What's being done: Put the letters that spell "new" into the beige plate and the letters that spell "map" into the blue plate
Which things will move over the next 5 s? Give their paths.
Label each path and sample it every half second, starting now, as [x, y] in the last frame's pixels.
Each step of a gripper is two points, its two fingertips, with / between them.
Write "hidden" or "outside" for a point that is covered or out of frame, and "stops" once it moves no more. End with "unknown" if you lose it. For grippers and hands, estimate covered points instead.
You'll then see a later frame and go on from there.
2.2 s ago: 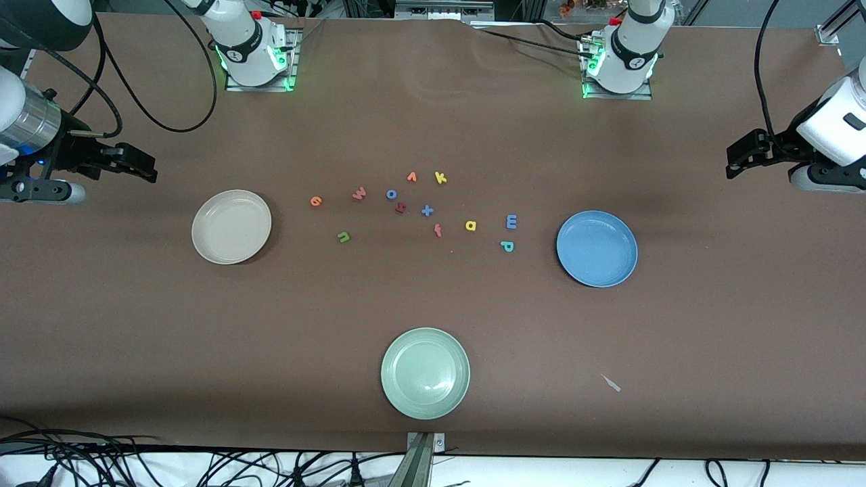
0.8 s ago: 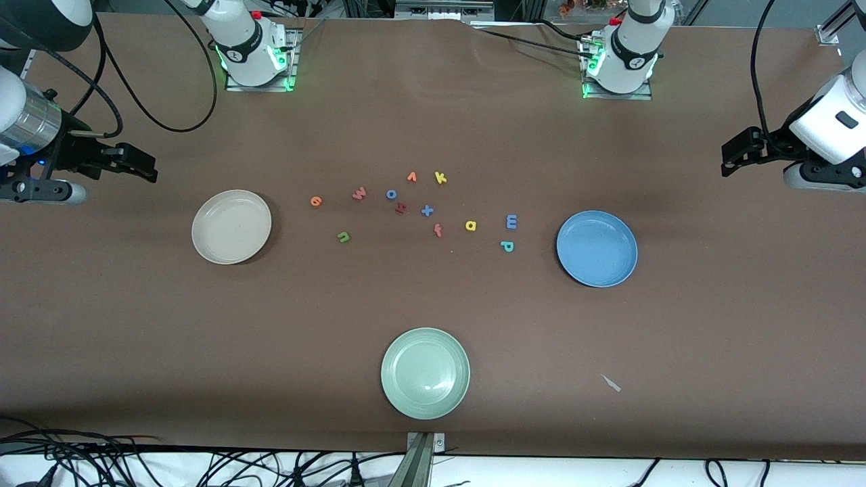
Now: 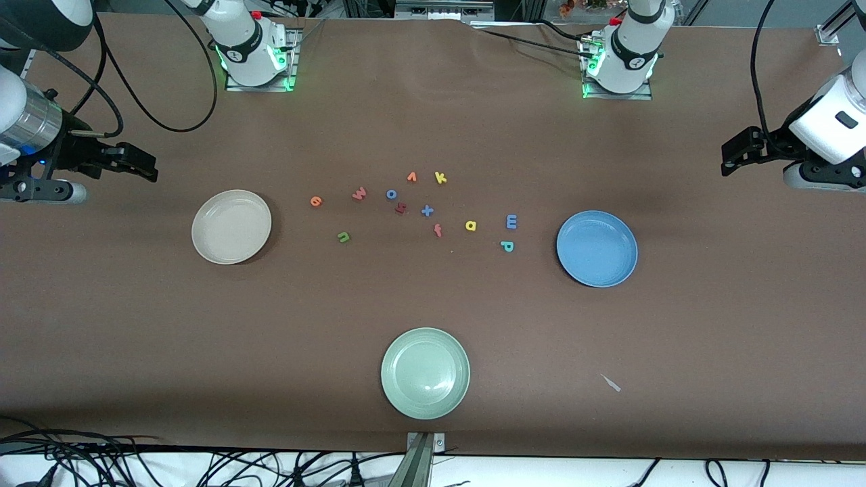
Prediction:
robot's right gripper: [103, 174]/[154, 177] [103, 174]/[154, 177] [104, 174]/[155, 177] [107, 172]/[158, 175] [107, 172]/[158, 174] [108, 172]/[159, 174] [108, 171]/[159, 174] [108, 171]/[159, 174] [108, 171]/[159, 173] [124, 173]/[175, 173] [209, 194]/[254, 190]

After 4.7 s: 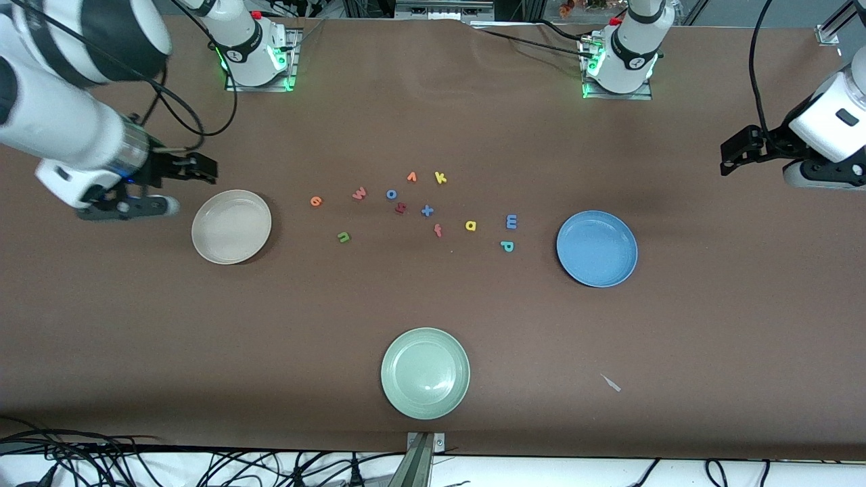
green letter n: [344, 237] [344, 237] [344, 237] [344, 237] hidden hidden hidden hidden hidden hidden [245, 229]
robot's left gripper: [724, 169]/[781, 173] [708, 155]/[763, 160] [685, 162]/[737, 169] [594, 202]/[637, 214] [524, 211]/[562, 219] [512, 211]/[550, 217] [499, 212]/[534, 215] [494, 215]/[527, 219] [502, 217]/[520, 219] [507, 217]/[516, 218] [543, 216]/[554, 218]
robot's right gripper: [162, 182]/[211, 179] [233, 203]/[276, 200] [292, 213]/[330, 210] [311, 219]/[345, 211] [321, 230]/[353, 222] [328, 237]/[355, 229] [333, 237]/[352, 232] [337, 238]/[349, 234] [328, 242]/[338, 239] [274, 238]/[285, 234] [221, 222]/[235, 216]

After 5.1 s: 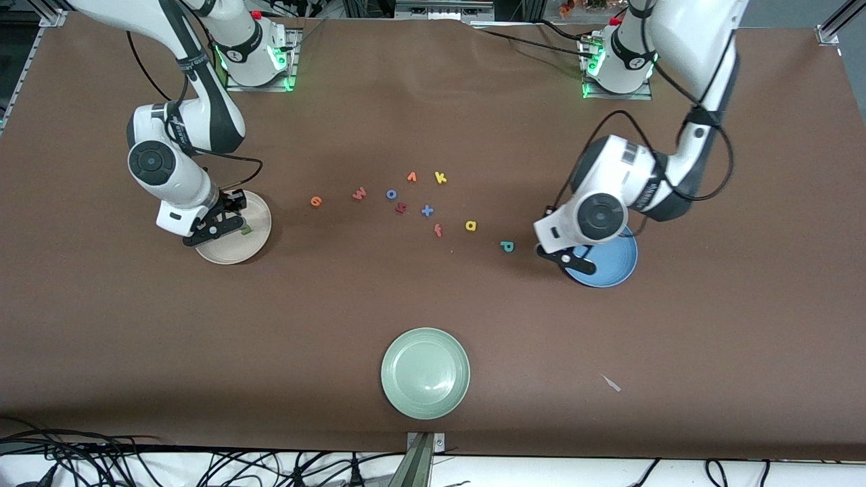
orange letter e: [315, 202] [315, 202] hidden hidden [315, 202] [315, 202] [315, 202] [272, 214] hidden hidden [257, 214]
robot's left gripper: [562, 220]/[572, 224] [605, 234]/[614, 240] [590, 231]/[611, 247] [562, 225]/[593, 249] [513, 231]/[544, 251] [499, 240]/[527, 260] [496, 234]/[524, 251] [495, 235]/[519, 249] [501, 240]/[513, 247] [516, 242]/[528, 249] [581, 246]/[593, 255]
robot's right gripper: [218, 220]/[237, 213] [248, 212]/[284, 207] [287, 203]/[322, 208] [300, 201]/[332, 207] [305, 200]/[330, 204] [311, 201]/[323, 203] [311, 202]/[321, 203] [261, 213]/[272, 213] [232, 219]/[258, 216] [269, 208]/[305, 209] [318, 196]/[351, 204]

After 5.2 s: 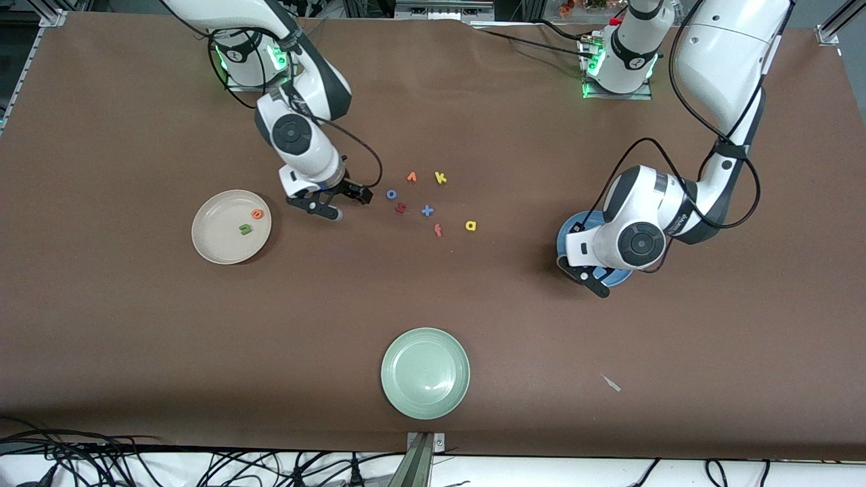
yellow letter a: [471, 226] [471, 226] [471, 226] hidden hidden hidden hidden hidden hidden hidden [591, 231]
robot's left gripper: [579, 239]/[596, 253] [539, 228]/[570, 248] [478, 220]/[513, 229] [459, 224]/[493, 226] [458, 219]/[484, 222] [466, 224]/[476, 224] [520, 225]/[531, 227] [588, 232]/[598, 237] [585, 225]/[609, 238] [612, 211]/[654, 228] [700, 187]/[765, 200]
robot's right gripper: [332, 190]/[363, 201] [342, 189]/[371, 201] [350, 190]/[368, 198] [356, 194]/[364, 197] [308, 207]/[318, 209] [254, 221]/[264, 222] [226, 231]/[248, 232] [202, 211]/[242, 212] [187, 185]/[233, 182] [127, 161]/[179, 160] [102, 162]/[154, 160]

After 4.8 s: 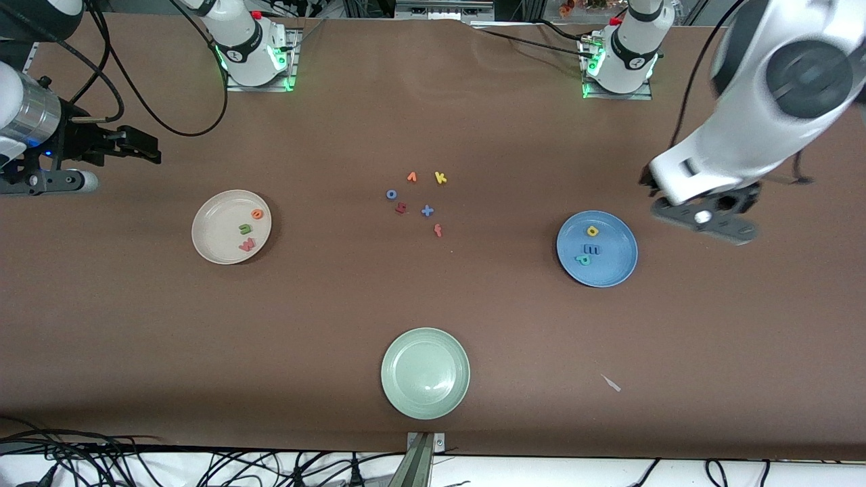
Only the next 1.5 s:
robot's left gripper: [654, 192]/[708, 208] [713, 185]/[774, 194] [704, 172]/[761, 178] [706, 163]/[762, 167]

